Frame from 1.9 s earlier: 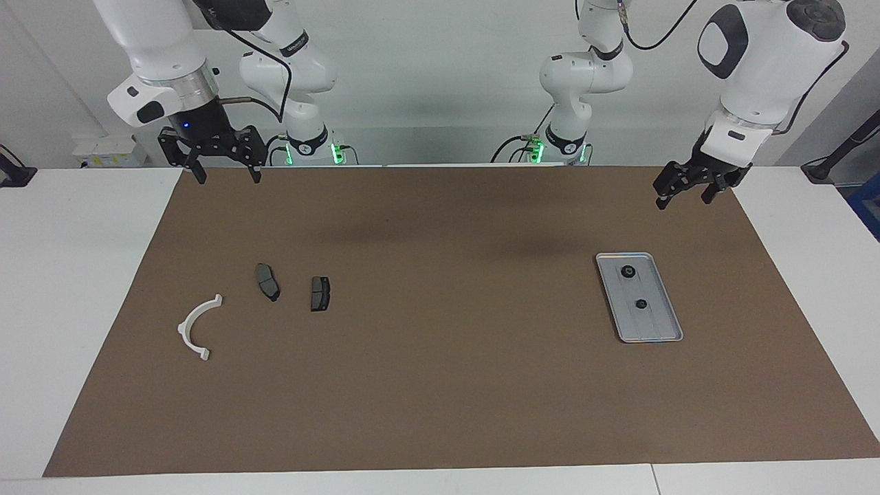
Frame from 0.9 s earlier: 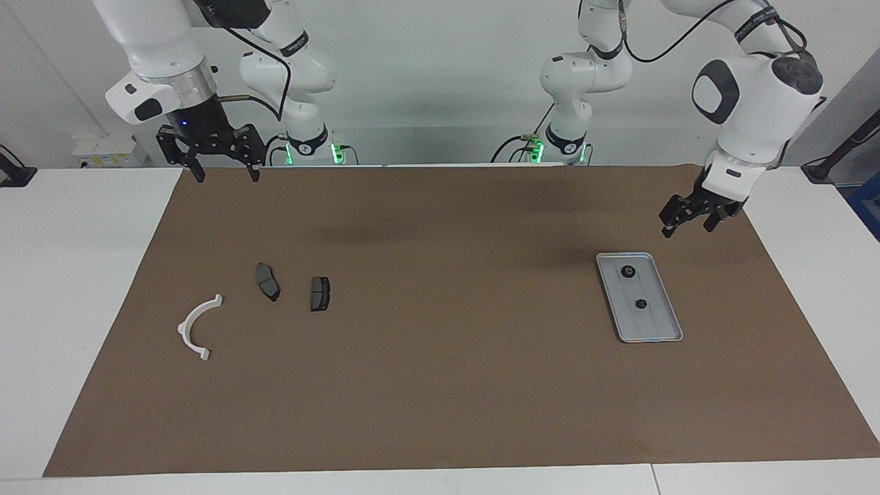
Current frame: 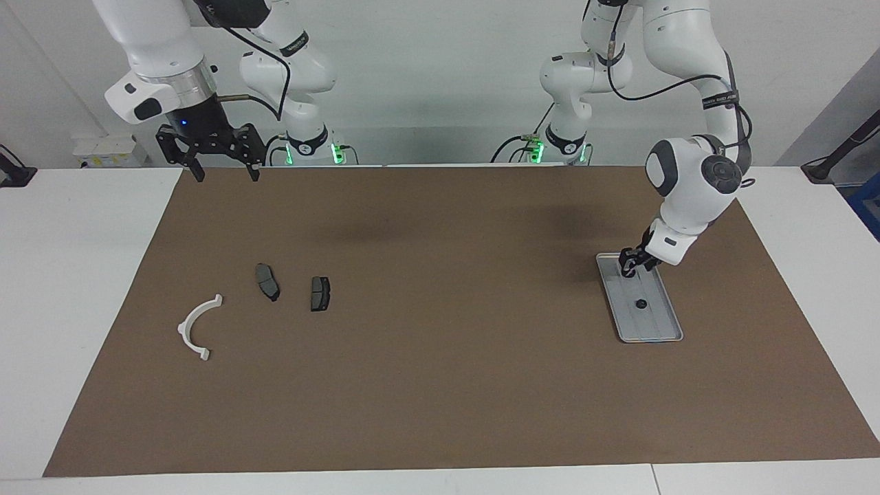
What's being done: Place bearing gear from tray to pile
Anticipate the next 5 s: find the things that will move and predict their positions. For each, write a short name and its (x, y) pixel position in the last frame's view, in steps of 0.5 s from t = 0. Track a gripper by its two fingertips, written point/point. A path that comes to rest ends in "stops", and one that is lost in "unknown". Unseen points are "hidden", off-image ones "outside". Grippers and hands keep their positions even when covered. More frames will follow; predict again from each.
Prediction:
larger black bearing gear: (628, 271) (628, 271) (628, 271) (628, 271) (628, 271) (620, 272) (569, 279) (498, 290) (477, 292) stops
robot's left gripper: (628, 273)/(648, 268) (623, 273)/(643, 268) (620, 272)/(639, 268) (621, 274)/(638, 270) (621, 274)/(637, 271) (623, 275)/(635, 272) (560, 284)/(572, 278) (479, 297)/(490, 290) (475, 298)/(486, 292) (472, 298)/(483, 292) (471, 301)/(493, 288)

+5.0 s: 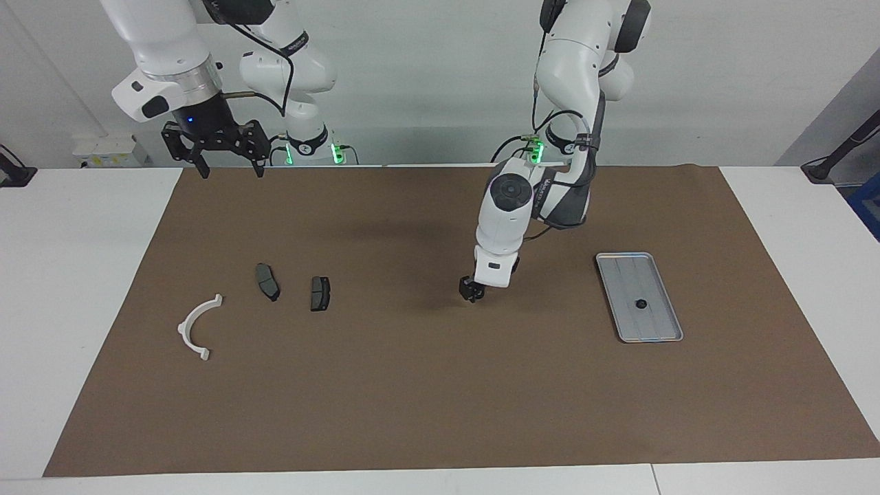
robot's left gripper: (473, 301)/(496, 287) (573, 285)/(607, 274) (629, 290)/(658, 284) (628, 302)/(652, 297) (636, 303)/(657, 299) (637, 305)/(655, 302) (636, 307)/(653, 304) (639, 307)/(648, 305) (648, 295)/(657, 293) stops
robot's right gripper: (208, 175)/(258, 174) (228, 173)/(278, 172) (332, 182)/(377, 189) (414, 234)/(453, 247) (452, 275)/(488, 289) (463, 282)/(498, 295) (467, 291)/(502, 303) (467, 293)/(501, 305) (465, 295)/(496, 307) (464, 289)/(494, 301) (476, 293)/(488, 298)

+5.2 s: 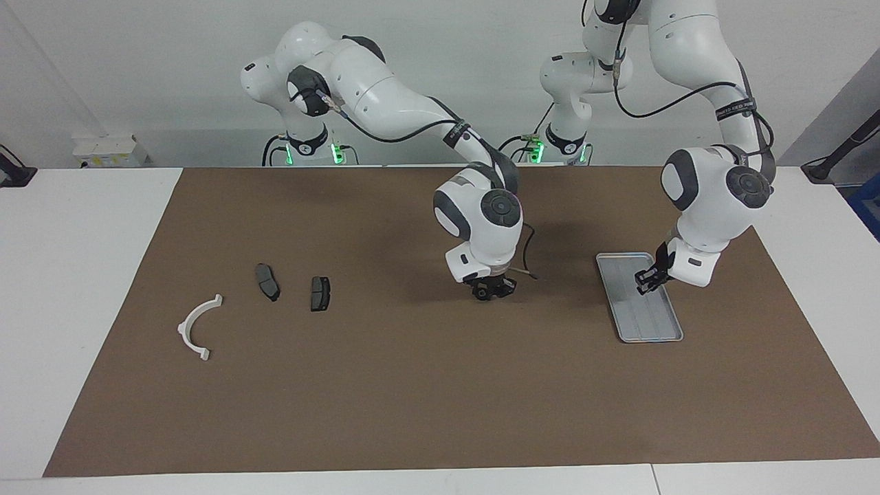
larger black bearing gear: (483, 292) (454, 289) (359, 293) (287, 335) (282, 356) stops
smaller black bearing gear: (643, 287) (592, 289) (501, 290) (476, 296) stops
robot's left gripper: (644, 291)/(651, 288) (594, 293)/(601, 289) (498, 295)/(505, 290) (476, 304)/(483, 299) (473, 302)/(484, 296) (570, 274)/(603, 253) (637, 215)/(673, 199) (655, 210)/(692, 199) (658, 219)/(696, 209) stops
robot's right gripper: (476, 293)/(488, 298) (450, 292)/(464, 297) (350, 289)/(367, 289) (265, 340)/(283, 336) (275, 361)/(291, 358) (278, 363)/(294, 360) (276, 356)/(310, 352) (353, 296)/(393, 306) (432, 269)/(466, 287) (458, 279)/(490, 297) (460, 290)/(491, 307)

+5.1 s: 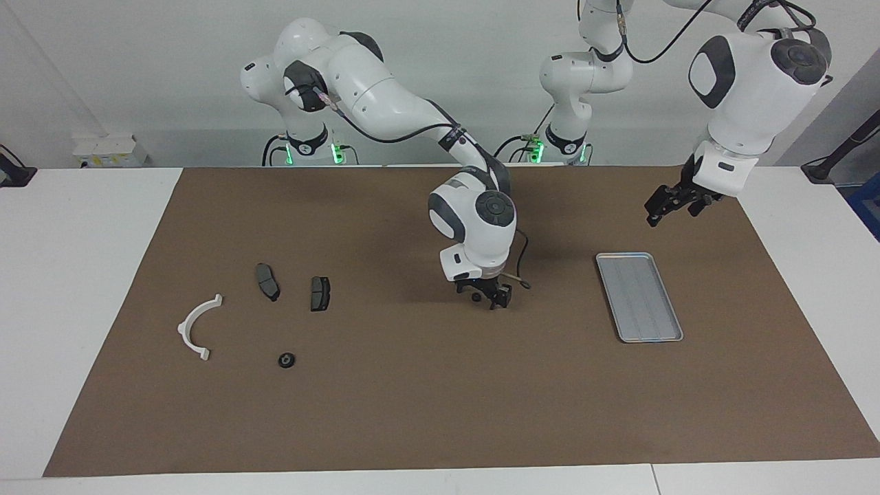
smaller black bearing gear: (476, 296) (476, 296) (473, 298) (431, 293) (338, 286) (284, 321) (239, 352) (241, 362) stops
robot's left gripper: (655, 223)/(692, 212) (659, 212)/(698, 201) (665, 201)/(705, 190) stops
robot's right gripper: (460, 292)/(491, 308) (466, 295)/(489, 307) (473, 300)/(482, 305) (437, 300)/(446, 304) (314, 287)/(326, 287) (240, 339)/(251, 337) (238, 356)/(249, 354) (237, 365)/(248, 362) (237, 367)/(251, 364) (218, 353)/(263, 343) (215, 307)/(266, 295)

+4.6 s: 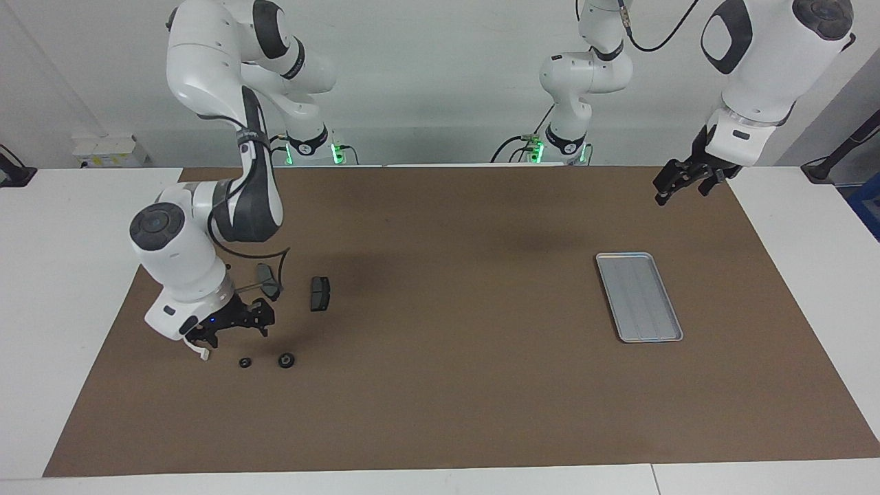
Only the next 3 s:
robot's right gripper: (217, 344)/(263, 334) (213, 301)/(265, 289) (198, 259)/(253, 249) (202, 185)/(256, 181) (191, 177)/(242, 175) (198, 178)/(249, 175) (198, 178)/(249, 175)

